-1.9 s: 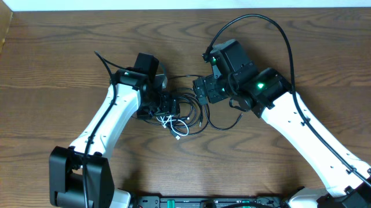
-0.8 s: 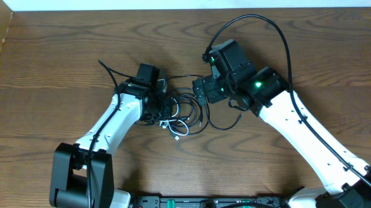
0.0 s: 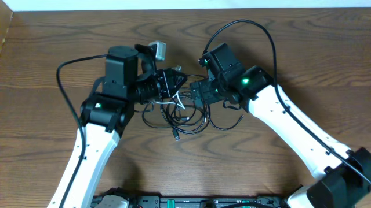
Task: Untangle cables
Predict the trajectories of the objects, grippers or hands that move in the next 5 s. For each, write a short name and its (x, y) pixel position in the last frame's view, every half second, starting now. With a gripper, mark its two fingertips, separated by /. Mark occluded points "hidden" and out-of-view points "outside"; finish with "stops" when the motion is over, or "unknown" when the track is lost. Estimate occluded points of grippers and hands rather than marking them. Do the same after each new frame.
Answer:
white cable: (174, 101) (178, 82) (179, 74) (175, 77) (175, 80) (176, 82) (179, 93) (172, 127) stops
robot's left gripper: (186, 75)/(187, 75) (189, 47)/(189, 47) (187, 38)/(187, 38) (182, 51)/(183, 51) (183, 51)/(183, 50) (186, 53)/(186, 53) (178, 77)/(181, 74) (155, 93)/(164, 85) (146, 100)/(161, 91) (166, 103)/(178, 96) (172, 102)/(175, 101)
robot's right gripper: (192, 94)/(218, 86) (189, 98)/(216, 90) (190, 98)/(216, 91) (184, 95)/(210, 88) (175, 84)/(193, 74) (178, 78)/(184, 74) (182, 74)/(182, 74) (200, 57)/(200, 57) (197, 67)/(207, 62) (197, 70)/(209, 65) (198, 73)/(209, 67)

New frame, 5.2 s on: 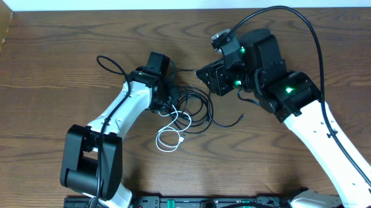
white cable: (172, 127) (172, 127) (172, 127) (172, 122) (172, 109) (173, 93) (172, 85) (174, 86) (169, 84) (159, 82) (132, 84)
black cable: (190, 106) (190, 106) (190, 106) (190, 105) (191, 103) (185, 102) (181, 104) (181, 108) (180, 110) (184, 110) (187, 109)
robot's left gripper: (171, 103)/(176, 100) (171, 101)/(175, 99) (172, 100)/(174, 99) (173, 93)/(174, 93) (168, 69)/(169, 69) (166, 38)/(166, 38) (165, 27)/(165, 26) (167, 29)/(167, 29) (165, 25)/(165, 25) (138, 21)/(139, 21) (73, 12)/(73, 11)
robot's right gripper: (198, 73)/(209, 68) (198, 74)/(210, 68) (199, 75)/(210, 70) (199, 76)/(211, 70) (201, 76)/(212, 71) (201, 82)/(211, 78) (177, 85)/(184, 82) (172, 85)/(179, 83) (171, 111)/(177, 109) (203, 106)/(207, 106) (217, 106)/(219, 106)

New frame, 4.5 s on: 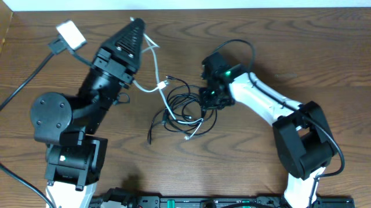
white cable: (159, 82) (132, 84) (111, 87) (114, 97) (115, 99) (116, 100) (117, 102) stops
robot's left gripper: (138, 21)/(139, 21) (73, 12)/(73, 11) (39, 27)/(39, 26) (52, 34)/(53, 33) (65, 37)/(65, 36) (68, 41)/(68, 40) (70, 43)/(70, 42) (72, 44)/(73, 43) stops
robot's right gripper: (203, 106)/(207, 106) (217, 106)/(219, 106) (226, 91)/(233, 91) (188, 111)/(205, 94) (159, 129)/(171, 106) (150, 141)/(153, 131) (152, 140)/(154, 133) (155, 136)/(157, 133) (157, 136)/(159, 133) stops

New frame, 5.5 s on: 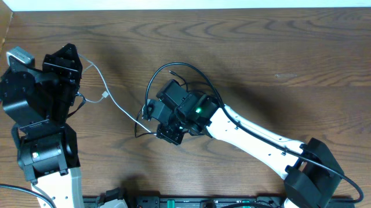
white cable: (118, 104) (118, 104) (118, 104) (120, 102) (121, 100) (115, 84) (108, 72) (102, 77) (96, 81) (111, 80) (122, 72)
robot's left gripper: (74, 46)/(74, 45) (74, 46)/(74, 45) (74, 47)/(74, 46) (74, 47)/(74, 46) (75, 49)/(75, 48) (56, 15)/(56, 15) (7, 10)/(6, 9) outside (7, 22)/(6, 21) outside outside
robot's right gripper: (158, 136)/(160, 131) (158, 135)/(160, 130) (157, 133)/(158, 130) (159, 135)/(160, 132) (158, 132)/(158, 132) (170, 124)/(170, 124) (205, 116)/(205, 116) (221, 115)/(221, 115) (195, 126)/(210, 111) (166, 106)/(180, 85) (142, 118)/(154, 93)

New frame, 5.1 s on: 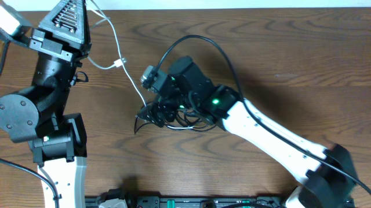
white cable: (125, 69) (129, 66) (133, 65) (134, 74) (135, 87) (136, 100) (136, 106) (136, 106) (136, 106) (137, 105) (138, 109)
robot's left gripper: outside outside (91, 2)/(91, 2) (100, 18)/(100, 17) (108, 39)/(108, 38) (109, 40)/(109, 39) (109, 40)/(109, 39) (109, 40)/(109, 39) (109, 40)/(109, 39) (109, 41)/(109, 40) (110, 46)/(110, 45)
robot's right gripper: (138, 113)/(151, 92) (144, 101)/(145, 100) (151, 100)/(151, 100) (184, 74)/(184, 74) (215, 53)/(215, 53) (185, 99)/(192, 91) (165, 133)/(174, 119) (162, 139)/(165, 135) (165, 136)/(167, 132) (166, 133)/(166, 133) (166, 114)/(166, 114)

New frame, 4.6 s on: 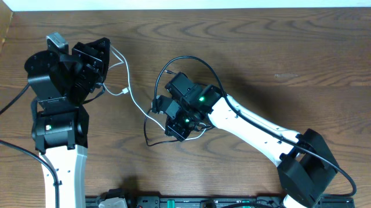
white cable: (137, 105) (139, 110) (139, 109) (140, 77) (119, 18) (70, 31) (78, 34) (79, 42) (66, 47) (98, 33) (101, 39)
black cable: (188, 112) (188, 112) (188, 112) (188, 110) (180, 99) (137, 109) (135, 113) (140, 119) (163, 122) (185, 113) (188, 110)
robot's left gripper: (108, 41)/(109, 40) (111, 48)/(111, 46) (112, 51)/(112, 49) (101, 0)/outside outside outside outside outside outside outside outside
robot's right gripper: (166, 133)/(166, 133) (168, 102)/(168, 102) (193, 86)/(200, 79) (178, 98)/(200, 78) (178, 98)/(202, 76) (167, 95)/(190, 72) (141, 109)/(154, 89) (152, 120)/(152, 120) (196, 103)/(196, 103) (218, 92)/(218, 92) (205, 94)/(232, 83)

